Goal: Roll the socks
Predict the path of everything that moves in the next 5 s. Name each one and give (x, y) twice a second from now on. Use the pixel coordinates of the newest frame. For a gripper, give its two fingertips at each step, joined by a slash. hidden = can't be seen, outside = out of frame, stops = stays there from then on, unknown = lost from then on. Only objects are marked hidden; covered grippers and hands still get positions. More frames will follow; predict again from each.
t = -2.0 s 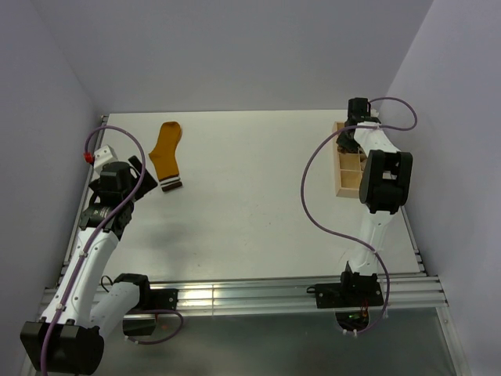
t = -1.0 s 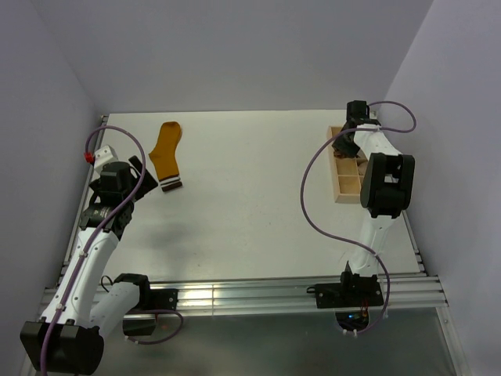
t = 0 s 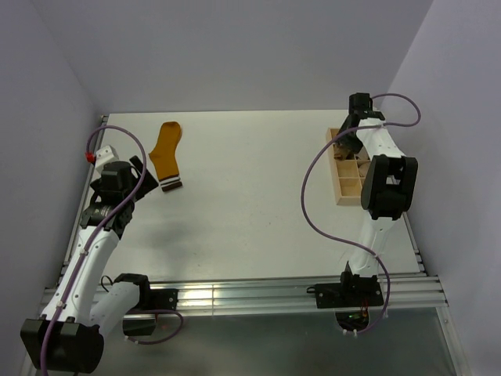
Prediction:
robot's left gripper: (124, 192)/(149, 177) (124, 192)/(149, 177) (124, 192)/(149, 177) (124, 192)/(149, 177) (125, 192)/(150, 177) (125, 192)/(150, 177) (125, 192)/(150, 177) (125, 192)/(150, 177) (125, 192)/(149, 177) (128, 193)/(153, 178) (151, 193)/(173, 180)
robot's right gripper: (339, 146)/(350, 152) (340, 141)/(350, 147) (344, 151)/(344, 151) (343, 153)/(343, 153) (342, 154)/(342, 154) (340, 157)/(341, 157) (337, 157)/(343, 160) (340, 145)/(348, 149) (330, 129)/(348, 135) (336, 150)/(361, 153) (330, 171)/(354, 172)

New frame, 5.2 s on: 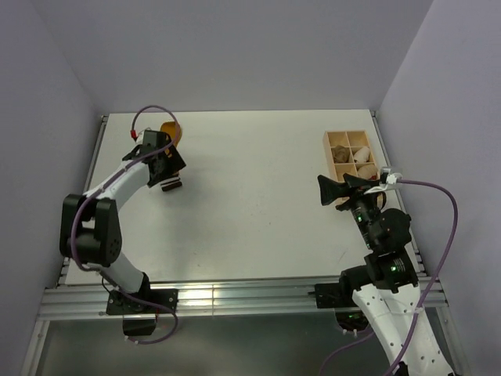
orange sock with striped cuff: (167, 156) (168, 154) (183, 159) (201, 173) (214, 195) (213, 201) (213, 201) (214, 199) (221, 195) (229, 191) (229, 190)
robot's left gripper: (159, 180)/(180, 167) (166, 174)/(185, 162) (181, 172)/(201, 163) (213, 194)/(236, 189) (209, 222)/(234, 220) (189, 188)/(213, 179) (213, 169)/(235, 164) (221, 175)/(242, 168) (241, 169)/(260, 159) (217, 143)/(238, 131) (145, 178)/(166, 161)
robot's right gripper: (320, 174)/(342, 174) (313, 179)/(335, 177) (311, 179)/(334, 177) (310, 179)/(331, 177) (300, 182)/(320, 180) (282, 194)/(301, 188) (278, 198)/(297, 191) (279, 198)/(297, 191) (277, 199)/(296, 193) (246, 217)/(262, 202) (214, 235)/(220, 222)

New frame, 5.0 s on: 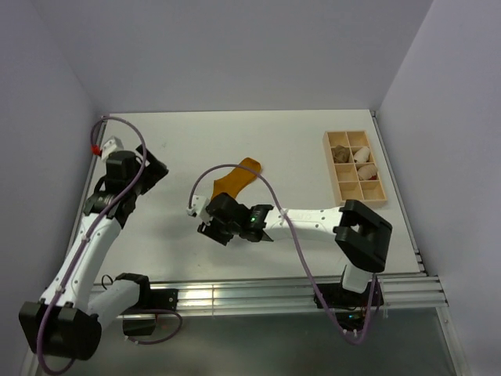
robot's left gripper: (143, 182)/(164, 165) (136, 201)/(158, 184) (137, 201)/(159, 185) (142, 203)/(164, 187) (158, 211)/(177, 197) (181, 220)/(197, 209) (190, 223)/(203, 214) (198, 216)/(205, 212) (203, 214)/(207, 211) (205, 210)/(209, 208) (208, 207)/(211, 205)
robot's right gripper: (213, 235)/(219, 222) (213, 234)/(217, 224) (215, 232)/(218, 223) (215, 226)/(215, 226) (217, 220)/(217, 220) (217, 215)/(217, 215) stops

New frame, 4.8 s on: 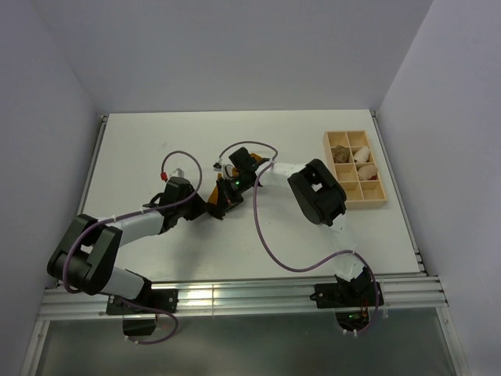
robot's left gripper: (207, 209)/(210, 207) (209, 206)/(211, 204) (203, 210)/(206, 208) (202, 211)/(204, 209) (202, 211)/(204, 210) (202, 211)/(204, 210) (199, 207)/(203, 203) (190, 209)/(196, 204) (197, 212)/(201, 209) (199, 209)/(206, 203) (204, 204)/(208, 200)
robot's right gripper: (216, 215)/(216, 215) (216, 214)/(217, 214) (224, 203)/(233, 198) (217, 212)/(226, 201) (214, 220)/(222, 208) (213, 219)/(218, 210) (213, 214)/(213, 214) (218, 210)/(218, 210) stops

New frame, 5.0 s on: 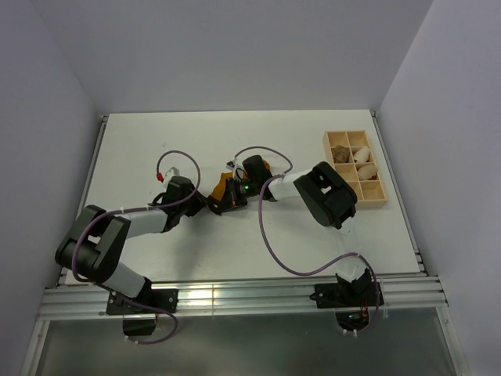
robot's left gripper: (204, 204)/(208, 200) (207, 202)/(208, 201) (201, 206)/(203, 205) (200, 208)/(201, 207) (200, 209)/(201, 209) (201, 210)/(202, 209) (201, 209)/(202, 208) (194, 208)/(206, 200) (191, 206)/(202, 197) (200, 212)/(210, 204) (203, 212)/(211, 204)
robot's right gripper: (217, 211)/(217, 211) (218, 207)/(224, 206) (215, 213)/(224, 202) (213, 227)/(223, 213) (206, 223)/(213, 211) (204, 223)/(210, 214) (210, 215)/(210, 215) (211, 212)/(211, 212) (213, 212)/(213, 212) stops

